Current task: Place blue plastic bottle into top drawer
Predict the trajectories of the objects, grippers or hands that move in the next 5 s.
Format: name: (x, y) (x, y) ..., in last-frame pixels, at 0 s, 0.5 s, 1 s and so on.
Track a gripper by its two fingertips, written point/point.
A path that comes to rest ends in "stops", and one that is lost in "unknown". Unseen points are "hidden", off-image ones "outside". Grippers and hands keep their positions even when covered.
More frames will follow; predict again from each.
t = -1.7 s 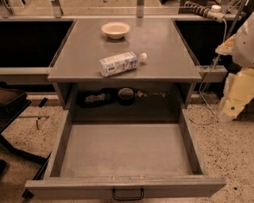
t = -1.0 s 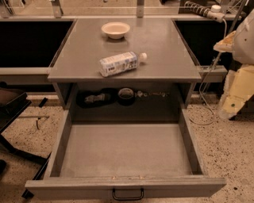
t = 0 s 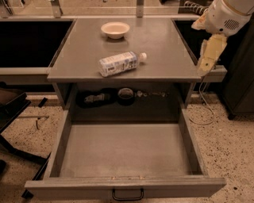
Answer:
plastic bottle with blue and white label: (122, 64) (122, 64) (122, 64) (122, 64) (122, 64) (122, 64) (122, 64) (122, 64) (122, 64) (122, 63) (126, 56)
robot gripper: (192, 27)/(201, 74) (180, 27)/(189, 71) (160, 27)/(167, 69) (145, 29)/(150, 68) (133, 32)/(138, 69) (123, 35)/(131, 70) (119, 38)/(127, 72) (116, 41)/(125, 73) (115, 48)/(122, 75) (115, 53)/(120, 71) (119, 48)/(123, 63)

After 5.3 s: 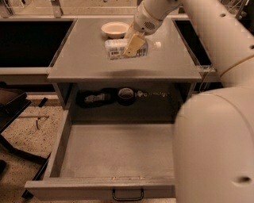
plastic bottle with blue and white label: (131, 48) (137, 38) (138, 37) (135, 63) (131, 88) (129, 109) (128, 121) (123, 129) (120, 133) (119, 136) (117, 138)
robot gripper: (123, 42)/(126, 56) (127, 32)/(129, 49) (126, 32)/(127, 51) (123, 57)/(125, 76) (121, 83)/(122, 100) (119, 104)/(120, 119) (119, 115)/(119, 129) (115, 123)/(113, 136) (113, 127)/(111, 140) (112, 129)/(109, 142) (111, 132)/(108, 144)

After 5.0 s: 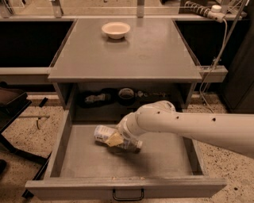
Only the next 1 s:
robot gripper: (111, 132)/(108, 144) (112, 130)/(108, 144) (114, 126)/(110, 142)

